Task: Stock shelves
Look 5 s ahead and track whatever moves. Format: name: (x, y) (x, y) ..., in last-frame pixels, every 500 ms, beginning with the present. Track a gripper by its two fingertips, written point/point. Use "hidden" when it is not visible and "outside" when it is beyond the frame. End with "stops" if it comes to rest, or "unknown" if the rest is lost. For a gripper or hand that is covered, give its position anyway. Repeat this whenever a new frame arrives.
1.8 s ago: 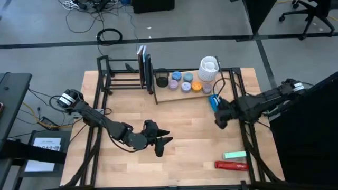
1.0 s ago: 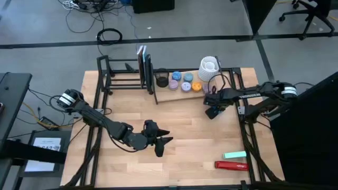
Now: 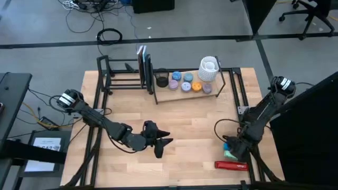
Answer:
dark purple jar: (207, 88) (207, 88) (207, 88) hidden hidden hidden hidden hidden hidden hidden (218, 149)
right gripper: (228, 150)/(230, 142) (213, 123)/(215, 114) (201, 98)/(204, 89) (202, 91)/(209, 83) (203, 92)/(209, 84) (203, 92)/(210, 84) (204, 93)/(211, 85) (199, 115)/(202, 107) (204, 139)/(205, 131) (212, 144)/(214, 135) (196, 106)/(200, 97)

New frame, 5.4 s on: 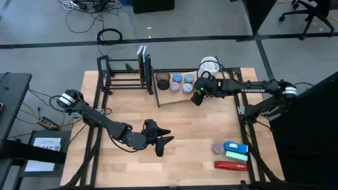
orange jar: (198, 88) (198, 88) (198, 88) (196, 86) (194, 85) (193, 84) (193, 84) (192, 85) (191, 87) (191, 89) (191, 90)
lavender jar: (187, 88) (187, 88) (187, 88) (186, 87) (184, 85) stops
pink jar: (175, 87) (175, 87) (175, 87) (174, 85) (172, 82) stops
left gripper: (171, 131)/(174, 137) (169, 133)/(172, 139) (163, 116)/(166, 118) (156, 101)/(159, 103) (153, 94)/(155, 96) (157, 94)/(160, 96) (166, 96)/(169, 96) stops
right gripper: (193, 92)/(199, 83) (196, 99)/(199, 91) (191, 124)/(193, 114) (194, 129)/(195, 119) (196, 126)/(198, 116) (192, 114)/(196, 105) (186, 98)/(190, 89) (188, 93)/(193, 84) (191, 90)/(195, 81) (190, 92)/(194, 84) (190, 94)/(193, 86)

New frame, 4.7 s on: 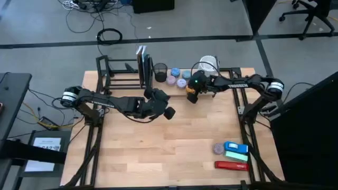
orange jar: (191, 89) (192, 90) (201, 125) (209, 156) (208, 161) stops
white lattice cup: (208, 68) (208, 68) (208, 68) (208, 68) (208, 68) (208, 68) (208, 68) (207, 69) (204, 79) (198, 101) (192, 123)
left gripper: (167, 96)/(170, 97) (167, 96)/(170, 97) (169, 101)/(172, 102) (170, 106)/(173, 107) (170, 106)/(173, 107) (171, 107)/(173, 108) (171, 107)/(174, 109) (172, 107)/(174, 109) (172, 109)/(175, 111) (172, 113)/(174, 115) (172, 117)/(173, 119)
right gripper: (189, 93)/(193, 85) (190, 94)/(194, 86) (201, 129)/(201, 121) (210, 161)/(207, 152) (209, 163)/(205, 154) (206, 145)/(202, 134) (202, 99)/(203, 89) (200, 71)/(203, 63) (198, 80)/(201, 76) (195, 103)/(196, 99) (191, 127)/(192, 123)

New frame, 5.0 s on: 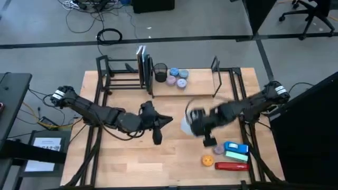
white lattice cup: (192, 123) (212, 123) (228, 122) (229, 123) stops
lavender jar: (181, 84) (181, 84) (181, 84) (181, 84) (181, 84) (181, 84) (181, 84) (181, 84) (180, 84) (175, 87) (175, 87)
right gripper: (191, 127)/(192, 123) (208, 128)/(208, 124) (222, 130)/(221, 125) (223, 129)/(221, 122) (210, 122)/(210, 113) (189, 108)/(191, 97) (183, 97)/(187, 87) (179, 88)/(183, 79) (180, 89)/(183, 81) (181, 95)/(183, 86) (178, 94)/(181, 85)

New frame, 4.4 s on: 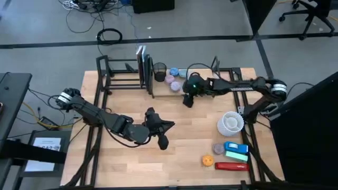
lavender jar: (175, 87) (175, 87) (175, 87) (174, 87) (176, 86) (180, 98) (192, 126) (203, 147) (205, 147) stops
left gripper: (174, 122)/(175, 123) (174, 122)/(176, 124) (174, 122)/(176, 124) (174, 122)/(176, 124) (174, 122)/(176, 124) (174, 122)/(176, 124) (174, 123)/(175, 126) (174, 124)/(175, 126) (174, 124)/(175, 126) (173, 120)/(175, 122) (171, 108)/(173, 110)
right gripper: (182, 95)/(184, 86) (178, 94)/(181, 85) (175, 93)/(179, 84) (172, 92)/(177, 83) (173, 90)/(178, 82) (178, 102)/(182, 94) (191, 130)/(192, 121) (204, 151)/(201, 142) (206, 151)/(202, 142) (192, 121)/(191, 109) (180, 86)/(183, 74)

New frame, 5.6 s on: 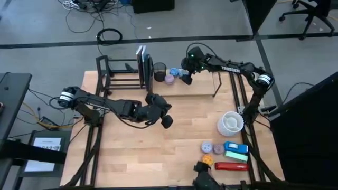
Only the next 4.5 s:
teal jar: (183, 74) (183, 74) (186, 75) (188, 84) (196, 119) (201, 131) (205, 134) (208, 137) stops
blue jar: (174, 72) (174, 72) (174, 72) (174, 72) (174, 72) (174, 72) (174, 72) (174, 72) (174, 72) (181, 73)
right gripper: (180, 78)/(184, 68) (181, 77)/(186, 70) (184, 78)/(189, 71) (187, 88)/(190, 79) (196, 123)/(197, 115) (192, 119)/(194, 109) (184, 102)/(187, 90) (176, 79)/(180, 67) (170, 74)/(176, 67) (178, 75)/(184, 68)

